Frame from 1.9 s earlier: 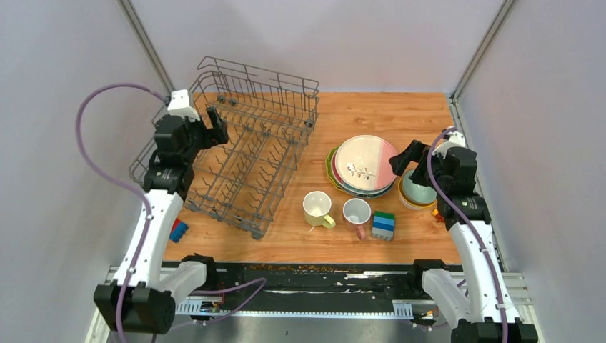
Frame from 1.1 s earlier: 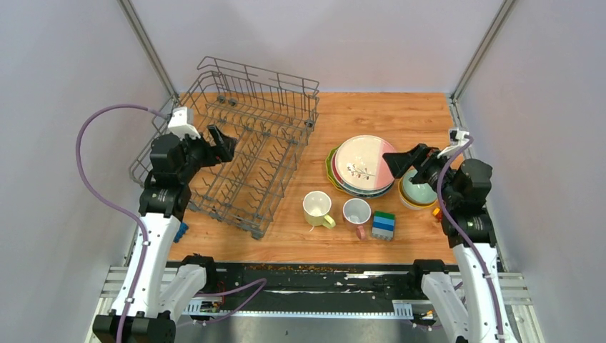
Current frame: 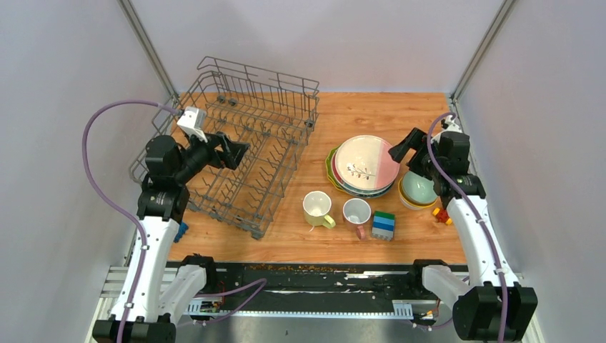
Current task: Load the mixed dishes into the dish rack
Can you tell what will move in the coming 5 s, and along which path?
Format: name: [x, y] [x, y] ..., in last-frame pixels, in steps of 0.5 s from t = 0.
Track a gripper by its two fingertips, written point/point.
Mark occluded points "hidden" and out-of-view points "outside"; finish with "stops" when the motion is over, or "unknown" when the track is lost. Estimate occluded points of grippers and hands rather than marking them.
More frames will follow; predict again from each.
cream and pink plate: [366, 163] [366, 163] [366, 163] [366, 163] [365, 162] [363, 161] [359, 159] stops
robot's left gripper: [225, 137]/[248, 143] [233, 140]/[253, 147] [237, 140]/[256, 148] [238, 142]/[257, 148] [238, 142]/[257, 149] [239, 144]/[258, 149] [240, 144]/[258, 149] [241, 144]/[259, 149] [286, 145]/[305, 155] [322, 162]/[342, 165] [317, 162]/[339, 161]
robot's right gripper: [391, 151]/[412, 162] [386, 161]/[405, 170] [381, 167]/[398, 177] [379, 166]/[396, 177] [381, 167]/[393, 176] [380, 166]/[392, 175] [378, 165]/[388, 173] [373, 163]/[382, 171] stops

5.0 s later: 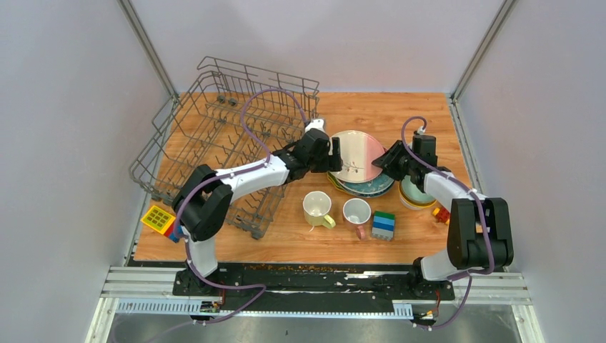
cream and pink plate: [355, 156] [355, 156] [355, 156] [354, 155] [353, 156] [353, 156] [356, 153] [360, 150] [362, 148] stops
robot's left gripper: [317, 163]/[340, 162] [321, 162]/[340, 159] [327, 163]/[339, 160] [327, 162]/[338, 160] [325, 162]/[337, 160] [326, 162]/[336, 161] [332, 155]/[340, 154] [338, 148]/[344, 148] [345, 144]/[348, 144] stops

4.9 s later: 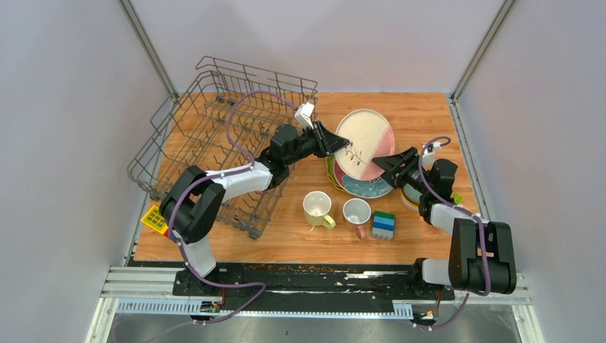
cream and pink plate: [365, 145] [364, 142] [363, 138] [360, 140] [358, 143] [344, 147] [311, 147] [267, 144] [222, 141] [190, 138] [174, 145]
robot's left gripper: [348, 142]/[350, 142] [344, 141]/[345, 140] [343, 137]/[344, 137] [346, 144]/[347, 143] [344, 148]/[345, 148] [336, 151]/[338, 151] [306, 141]/[309, 140] [262, 133]/[265, 132] [214, 141]/[218, 139] [180, 145]/[183, 142] [168, 152]/[171, 149]

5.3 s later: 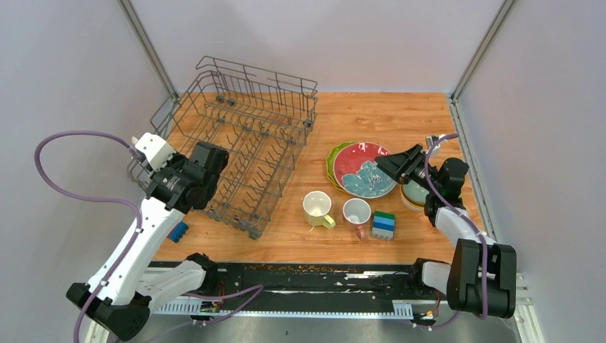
cream and pink plate: [168, 157] [169, 165] [170, 166] [168, 166] [171, 168] [169, 162] [161, 147] [176, 154] [180, 170] [180, 176] [177, 177]
robot's left gripper: [162, 167]/[165, 164] [163, 175]/[166, 172] [165, 175]/[167, 172] [166, 174]/[168, 170] [173, 170]/[175, 166] [167, 162]/[169, 159] [160, 149]/[162, 146] [173, 159]/[175, 156] [179, 173]/[181, 170] [175, 181]/[177, 175] [166, 191]/[176, 167]
robot's right gripper: [376, 157]/[378, 162] [376, 158]/[378, 163] [375, 157]/[376, 164] [375, 152]/[374, 159] [379, 144]/[381, 148] stops

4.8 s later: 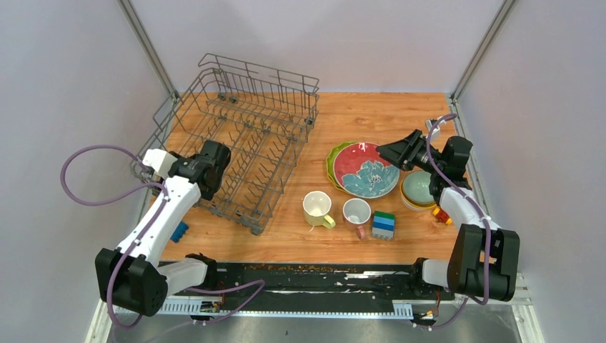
robot's left gripper: [169, 188]/[176, 171] [161, 188]/[174, 161] [159, 167]/[181, 144] [211, 135]/[238, 128] [245, 134]/[267, 136] [249, 136]/[270, 138] [268, 138]/[289, 144] [323, 145]/[344, 154] [325, 159]/[345, 166] [328, 166]/[345, 172] [332, 167]/[344, 171]
robot's right gripper: [378, 147]/[380, 152] [378, 148]/[381, 153] [379, 148]/[383, 154] [383, 154]/[388, 163] [387, 164]/[396, 174] [386, 173]/[394, 181] [385, 174]/[394, 183] [388, 174]/[397, 182] [387, 175]/[397, 184] stops

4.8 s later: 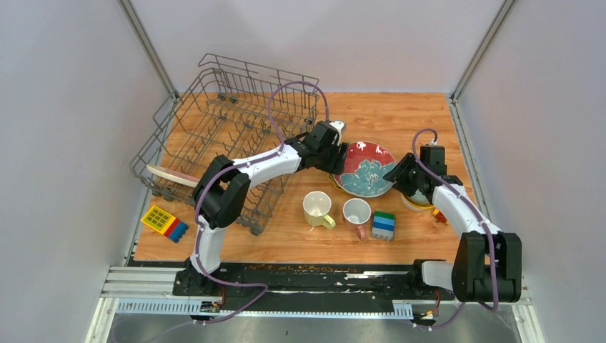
robot's right gripper: [385, 177]/[393, 185] [386, 180]/[389, 184] [384, 182]/[388, 185] [383, 184]/[387, 187] [381, 183]/[384, 187] [381, 180]/[384, 184] [380, 175]/[383, 179] [377, 177]/[381, 182] [375, 175]/[380, 180] stops

